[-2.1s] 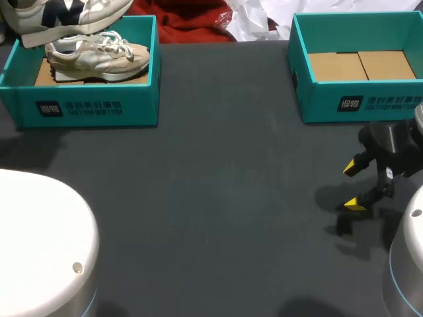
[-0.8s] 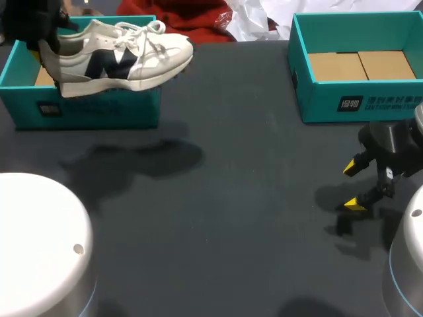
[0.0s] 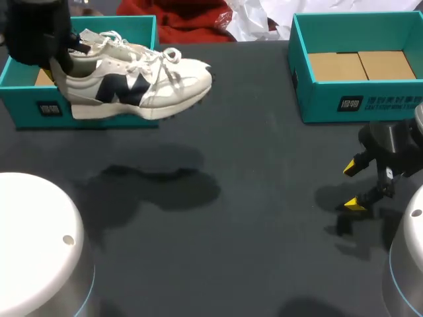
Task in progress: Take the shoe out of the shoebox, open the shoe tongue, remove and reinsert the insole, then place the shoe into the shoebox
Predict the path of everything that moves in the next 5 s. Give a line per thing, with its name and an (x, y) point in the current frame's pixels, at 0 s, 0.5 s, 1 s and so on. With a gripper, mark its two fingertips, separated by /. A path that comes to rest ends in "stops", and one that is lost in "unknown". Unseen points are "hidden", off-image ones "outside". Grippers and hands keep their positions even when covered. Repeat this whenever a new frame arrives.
white and navy sneaker: (131, 81) (178, 165) (188, 169) (207, 192) (217, 187) (227, 193) (240, 195) (247, 200) stops
robot's left gripper: (63, 83)/(58, 81) (104, 144)/(99, 142) (108, 147)/(103, 144) (134, 170)/(129, 168) (145, 168)/(141, 166) (159, 176)/(155, 174) (176, 181)/(172, 179) (183, 187)/(179, 185) (186, 190)/(182, 189) (188, 192)/(183, 190) (196, 188)/(175, 181)

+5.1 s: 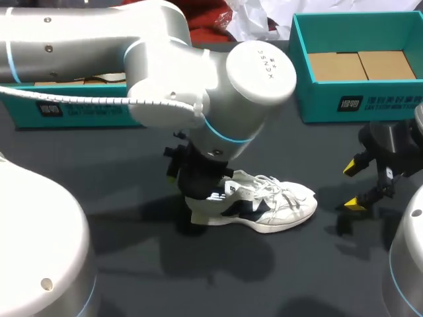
robot's left gripper: (196, 187)/(174, 180) (182, 178)/(139, 175) (160, 168)/(117, 170) (137, 147)/(97, 166) (130, 142)/(100, 171) (122, 148)/(102, 182) (126, 160)/(117, 193) (124, 170)/(117, 201) (120, 175)/(116, 205) (121, 178)/(118, 208) (125, 179)/(122, 209)

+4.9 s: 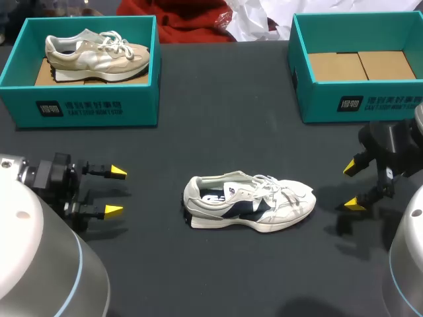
robot's left gripper: (125, 179)/(122, 209) (134, 182)/(131, 212) (145, 183)/(144, 213) (157, 187)/(157, 216) (168, 193)/(169, 222) (178, 195)/(180, 225) (185, 195)/(187, 225) (188, 193)/(190, 223) (193, 192)/(194, 222) (200, 191)/(201, 220) (208, 190)/(208, 220)

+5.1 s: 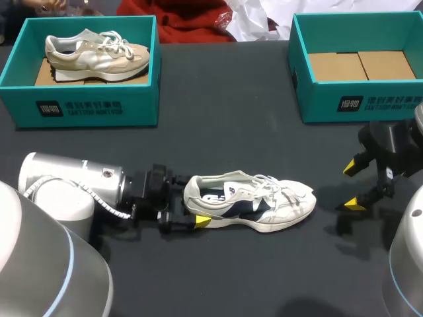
robot's right gripper: (347, 208)/(346, 178) (347, 208)/(346, 178) (347, 208)/(346, 178) (347, 208)/(346, 178) (316, 205)/(326, 179) (270, 200)/(300, 183) (264, 198)/(297, 182) (240, 199)/(283, 196) (223, 198)/(266, 195) (221, 196)/(262, 192) (221, 192)/(261, 187)

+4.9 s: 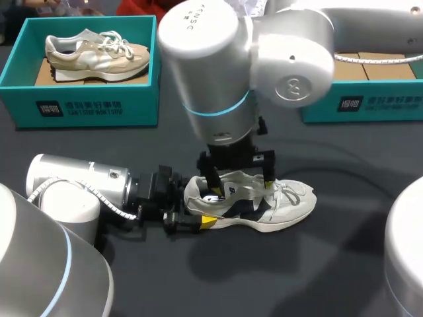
robot's right gripper: (222, 192)/(263, 187) (214, 197)/(252, 190) (213, 197)/(250, 188) (220, 198)/(256, 187) (224, 199)/(259, 188) (236, 194)/(261, 186) (246, 189)/(264, 185) (253, 187)/(268, 184) (252, 189)/(268, 188) (254, 193)/(256, 193) (255, 185)/(257, 185)

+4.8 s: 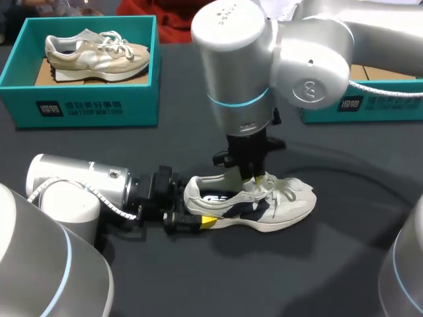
robot's right gripper: (252, 183)/(253, 183) (266, 185)/(267, 185) (283, 184)/(285, 184) (291, 185)/(292, 185) (297, 191)/(299, 191) (296, 188)/(309, 186) (308, 181)/(322, 179) (299, 165)/(313, 161) (280, 158)/(281, 158) (237, 171)/(237, 171) (223, 181)/(223, 181)

